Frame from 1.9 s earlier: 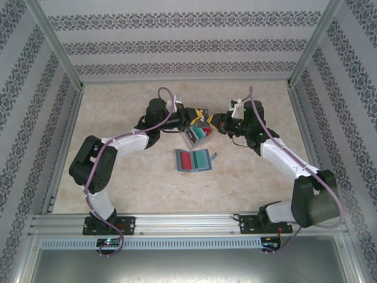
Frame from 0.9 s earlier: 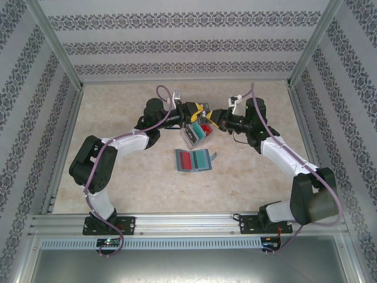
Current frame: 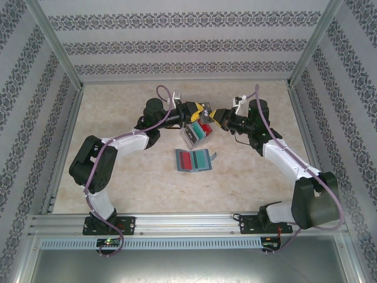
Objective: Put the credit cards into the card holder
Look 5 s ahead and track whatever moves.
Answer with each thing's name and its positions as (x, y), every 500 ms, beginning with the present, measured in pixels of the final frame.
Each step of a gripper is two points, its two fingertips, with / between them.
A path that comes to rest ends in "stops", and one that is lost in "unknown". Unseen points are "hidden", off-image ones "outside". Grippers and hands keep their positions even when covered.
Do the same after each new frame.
black credit card: (205, 113) (206, 112) (207, 114) (208, 114) (209, 115) (211, 116) (212, 119) (213, 120) (215, 118) (214, 116) (212, 114)
black credit card: (205, 113) (206, 112) (207, 114) (208, 114) (210, 115) (211, 116) (213, 119) (214, 120) (217, 118) (215, 116) (213, 114)
robot's left gripper: (203, 111)/(203, 108) (203, 111)/(203, 111) (206, 113)/(206, 113) (207, 113)/(207, 111) (209, 115)/(209, 113) (210, 116)/(210, 113) (210, 116)/(210, 113) (210, 116)/(210, 114) (210, 118)/(210, 113) (212, 117)/(212, 113) (213, 116)/(213, 116)
robot's right gripper: (211, 115)/(212, 117) (211, 114)/(211, 115) (208, 115)/(209, 116) (208, 114)/(210, 115) (211, 113)/(212, 115) (212, 115)/(213, 117) (214, 118)/(215, 120) (215, 120)/(217, 122) (218, 118)/(219, 118) (216, 115)/(216, 116) (213, 114)/(215, 116)

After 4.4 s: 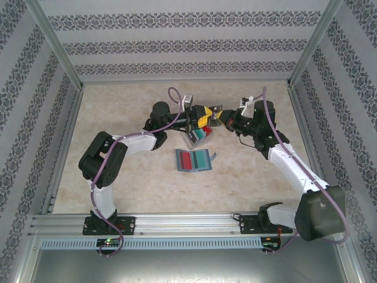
black credit card: (214, 116) (212, 114) (213, 115) (214, 116) (214, 117) (211, 118) (193, 116) (176, 117) (172, 124) (174, 124) (182, 120)
black credit card: (216, 116) (213, 114) (214, 115) (215, 116) (218, 117) (221, 117) (217, 121) (193, 128) (191, 133) stops
robot's left gripper: (212, 118)/(212, 113) (213, 116)/(213, 115) (214, 118)/(214, 116) (215, 119)/(215, 116) (214, 118)/(214, 116) (212, 120)/(212, 120) (195, 119)/(195, 119) (174, 120)/(174, 120) (173, 126)/(173, 126) (175, 127)/(175, 127) (189, 122)/(189, 122)
robot's right gripper: (216, 117)/(216, 117) (213, 114)/(214, 115) (215, 115)/(217, 117) (218, 117)/(219, 118) (220, 116)/(221, 118) (222, 118)/(222, 118) (220, 122)/(220, 122) (194, 128)/(194, 128) (194, 132)/(194, 132) (193, 133)/(198, 132) (207, 116)/(211, 119)

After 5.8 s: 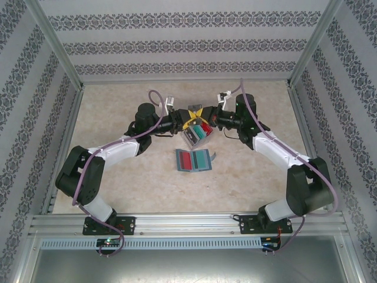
black credit card: (196, 114) (209, 129) (212, 156) (209, 157) (207, 157) (209, 155) (211, 155) (209, 155) (206, 153) (202, 154) (202, 154)
robot's left gripper: (194, 119)/(195, 116) (185, 135)/(191, 131) (171, 161)/(180, 158) (172, 165)/(179, 163) (175, 167)/(176, 167) stops
robot's right gripper: (198, 114)/(198, 114) (211, 129)/(211, 129) (213, 157)/(213, 157) (210, 157)/(210, 157) (206, 156)/(206, 156) (209, 156)/(209, 156) (212, 155)/(212, 155) (210, 154)/(210, 154) (206, 154)/(206, 154) (202, 154)/(202, 154) (200, 155)/(200, 155)

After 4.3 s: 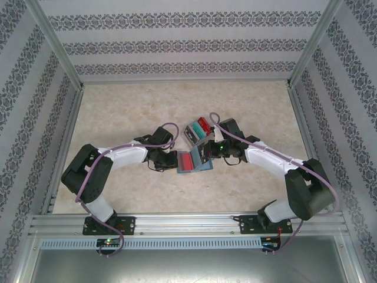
black credit card: (204, 153) (199, 155) (209, 151) (202, 154) (196, 157) (193, 159) (191, 160) stops
robot's right gripper: (204, 152)/(204, 152) (200, 155)/(200, 155) (209, 150)/(209, 150) (203, 150)/(203, 150) (197, 157)/(197, 157) (194, 158)/(194, 158) (195, 159)/(195, 159) (190, 160)/(190, 160) (193, 160)/(196, 161) (189, 160)/(193, 161) (192, 160)/(199, 161)

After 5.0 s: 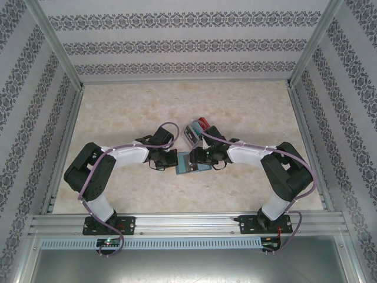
robot's left gripper: (176, 165)/(176, 165) (176, 165)/(176, 165) (176, 165)/(176, 165) (176, 165)/(176, 165) (176, 165)/(176, 165) (176, 165)/(176, 165) (179, 163)/(179, 163) (179, 163)/(179, 163) (179, 162)/(179, 162) (179, 162)/(179, 162) (175, 155)/(177, 155)
robot's right gripper: (192, 160)/(200, 161) (189, 160)/(195, 161) (193, 157)/(193, 157) (190, 157)/(191, 157) (189, 158)/(195, 159) (190, 158)/(198, 159) (186, 159)/(194, 160) (187, 158)/(196, 159) (185, 159)/(193, 159) (183, 158)/(192, 158) (202, 147)/(208, 148)

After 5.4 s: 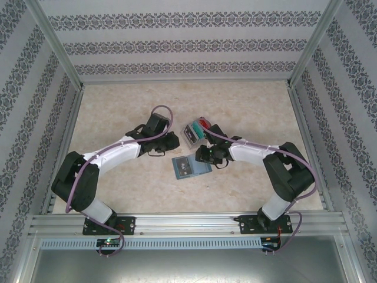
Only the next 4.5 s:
black credit card: (191, 136) (191, 136) (191, 136) (191, 136) (191, 136) (191, 135) (190, 133) (196, 127) (204, 120) (198, 116)
robot's left gripper: (175, 145)/(178, 144) (177, 135)/(183, 131) (180, 131)/(184, 126) (181, 132)/(184, 128) (182, 131)/(184, 128) (182, 131)/(184, 129) (182, 131)/(184, 129) (181, 131)/(185, 127) (181, 119)/(186, 113) (193, 121)/(195, 118)
robot's right gripper: (199, 158)/(205, 159) (194, 129)/(198, 128) (190, 134)/(195, 132) (191, 137)/(196, 134) (193, 135)/(198, 132) (194, 134)/(198, 131) (195, 132)/(197, 131) (195, 129)/(195, 129) (209, 122)/(209, 122) (203, 118)/(203, 118)

